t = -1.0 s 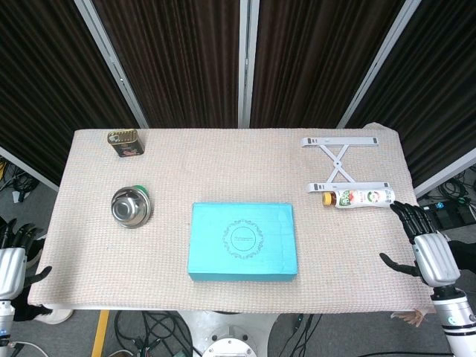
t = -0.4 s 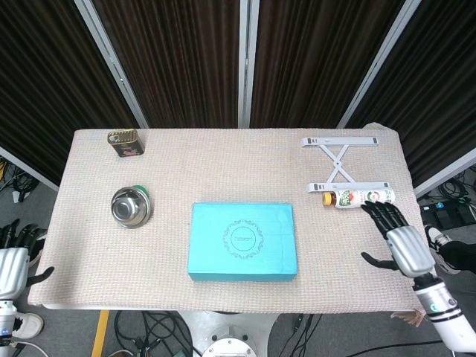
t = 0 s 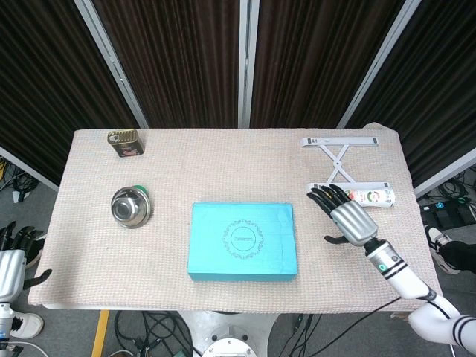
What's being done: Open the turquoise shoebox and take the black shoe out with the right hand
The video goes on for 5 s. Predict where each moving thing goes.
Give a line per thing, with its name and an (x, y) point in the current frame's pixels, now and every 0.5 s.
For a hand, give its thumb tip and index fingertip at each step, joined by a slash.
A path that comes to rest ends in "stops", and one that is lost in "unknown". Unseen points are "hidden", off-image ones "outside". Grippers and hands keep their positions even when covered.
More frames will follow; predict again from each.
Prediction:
turquoise shoebox: (242, 242) (242, 242) (233, 244) (234, 241) (235, 233) (233, 222) (227, 212) stops
black shoe: hidden hidden hidden hidden (226, 242) (229, 237) (232, 233) (233, 232) (233, 232) (234, 232) (249, 214)
right robot hand: (325, 238)/(307, 194) (295, 234)/(276, 196) (286, 232)/(269, 217) (289, 224)/(273, 207) (290, 211)/(271, 189) (279, 193)/(268, 170) (259, 170)/(270, 155) (262, 196)/(261, 154) (253, 243)/(221, 208) (238, 246)/(210, 227) (248, 225)/(227, 207)

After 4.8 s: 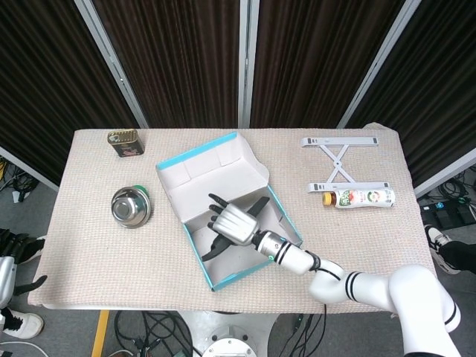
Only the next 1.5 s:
black shoe: (235, 229) (269, 192) (329, 176) (306, 173)
right robot hand: (231, 239)/(209, 225) (274, 204)/(253, 180) (323, 187)/(313, 161) (315, 186)/(299, 150)

